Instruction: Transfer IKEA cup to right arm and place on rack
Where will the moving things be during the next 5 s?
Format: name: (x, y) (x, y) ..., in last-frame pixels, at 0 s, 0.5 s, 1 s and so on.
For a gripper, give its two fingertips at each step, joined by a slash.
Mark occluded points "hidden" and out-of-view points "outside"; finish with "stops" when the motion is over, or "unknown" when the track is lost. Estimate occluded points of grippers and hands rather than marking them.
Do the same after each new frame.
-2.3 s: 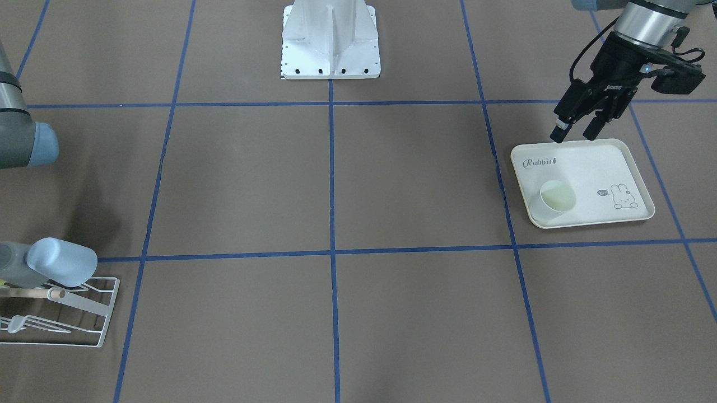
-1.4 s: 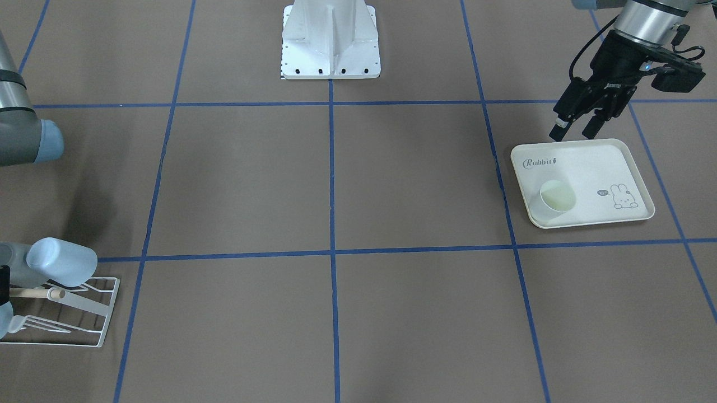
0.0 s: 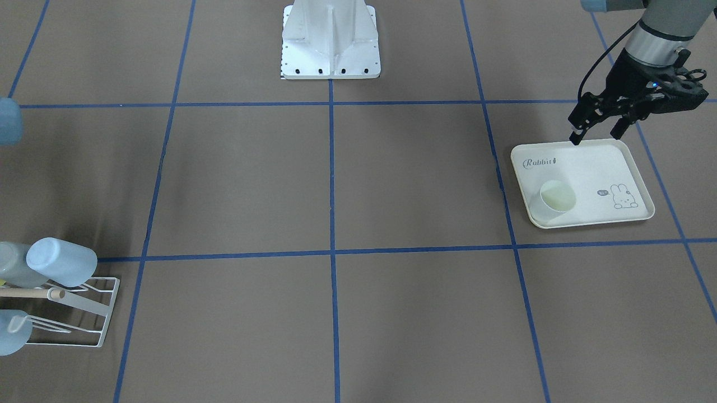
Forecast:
white IKEA cup: (555, 200) (555, 200) (555, 200) (555, 200) (555, 200) (555, 200) (555, 200) (555, 200) (555, 200) (558, 193) (562, 183)
robot's left gripper: (611, 138)/(573, 143) (615, 159)/(576, 165) (608, 179)/(569, 186) (605, 189)/(566, 196) (602, 192)/(566, 199) (600, 193)/(566, 199) (594, 191)/(559, 198) (587, 191)/(556, 197) (577, 193)/(554, 197) (560, 189)/(552, 190) (582, 179)/(580, 179)
robot's right gripper: outside (78, 222)/(59, 242) (144, 199)/(128, 221) (169, 197)/(152, 219) stops

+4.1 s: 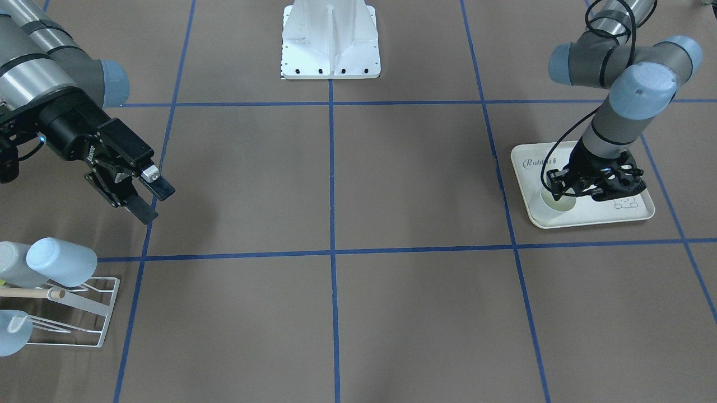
white IKEA cup: (555, 200) (559, 191) (563, 182) (568, 172) (516, 152) (459, 130) (414, 102) (390, 63) (366, 53) (350, 50) (340, 51)
robot's left gripper: (575, 194)/(553, 197) (559, 188)/(555, 189) (587, 175)/(586, 175) (580, 163)/(579, 163) (515, 162)/(514, 163) (448, 144)/(448, 144) (406, 104)/(406, 103) (381, 71)/(382, 70) (359, 59)/(360, 58) (341, 60)/(341, 59) (333, 62)/(333, 61)
robot's right gripper: (169, 197)/(153, 219) (169, 197)/(153, 219) (171, 194)/(155, 218) (201, 175)/(187, 199) (248, 133)/(236, 162) (277, 109)/(267, 137) (299, 92)/(290, 118) (307, 81)/(299, 106) (320, 74)/(311, 100) stops

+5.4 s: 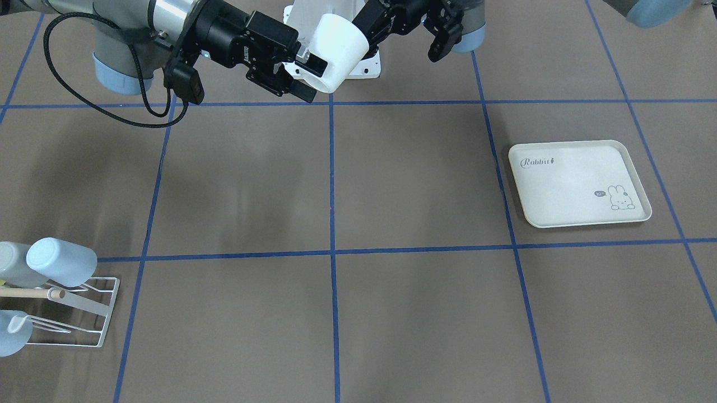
white IKEA cup: (333, 52) (328, 54) (324, 57) (320, 59) (319, 57) (285, 101) (240, 158) (195, 215) (142, 255) (93, 285) (44, 314)
robot's left gripper: (329, 63)/(329, 62) (326, 64)/(326, 63) (318, 69)/(318, 68) (316, 69)/(316, 68) (320, 73)/(320, 50) (326, 76)/(322, 41) (330, 88)/(322, 56) (348, 118)/(324, 91) (395, 145)/(358, 133) (451, 161)/(409, 162) (475, 156)/(431, 161)
robot's right gripper: (325, 73)/(315, 98) (325, 72)/(315, 98) (325, 72)/(315, 97) (325, 74)/(315, 98) (326, 82)/(318, 99) (306, 98)/(299, 117) (245, 171)/(237, 188) (192, 242)/(171, 253) (141, 281)/(107, 288) (65, 314)/(15, 315) (7, 333)/outside

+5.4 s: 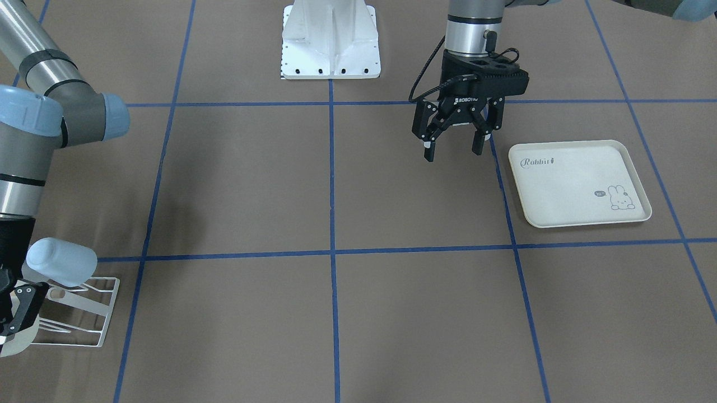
white IKEA cup: (9, 334) (6, 343) (2, 351) (9, 343) (15, 334) (26, 328) (36, 326) stops
robot's left gripper: (475, 155)/(431, 161) (473, 154)/(429, 160) (473, 154)/(428, 160) (472, 154)/(428, 160) (471, 154)/(427, 159) (471, 153)/(427, 159) (471, 153)/(427, 158) (476, 153)/(432, 159) (513, 147)/(464, 152) (604, 144)/(550, 147) (705, 146)/(649, 142)
robot's right gripper: outside outside outside outside outside (10, 354)/outside (27, 348)/outside (12, 343)/outside outside outside outside

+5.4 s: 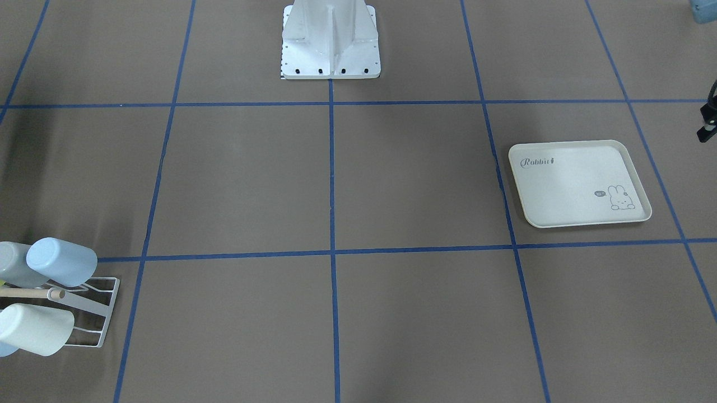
robot's left gripper: outside/(699, 139) outside outside outside outside outside outside outside outside stops

